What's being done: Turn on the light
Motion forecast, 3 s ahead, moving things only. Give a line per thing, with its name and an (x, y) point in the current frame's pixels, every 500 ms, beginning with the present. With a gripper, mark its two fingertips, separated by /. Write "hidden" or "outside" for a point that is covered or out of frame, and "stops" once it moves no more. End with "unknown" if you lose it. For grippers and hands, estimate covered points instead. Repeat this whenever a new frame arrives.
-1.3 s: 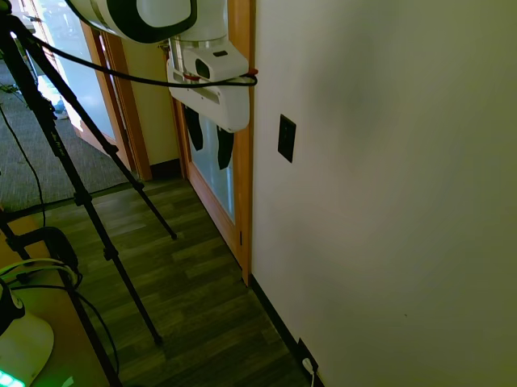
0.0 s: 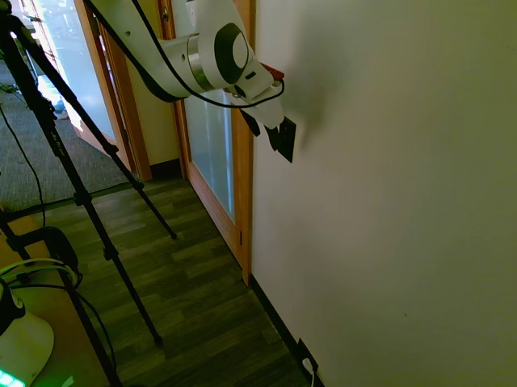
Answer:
robot gripper: (258, 135)/(275, 151) (269, 139)/(287, 155) (273, 140)/(290, 156) (279, 148)/(290, 158) (284, 154)/(289, 159) (285, 153)/(289, 156) (282, 138)/(285, 141)

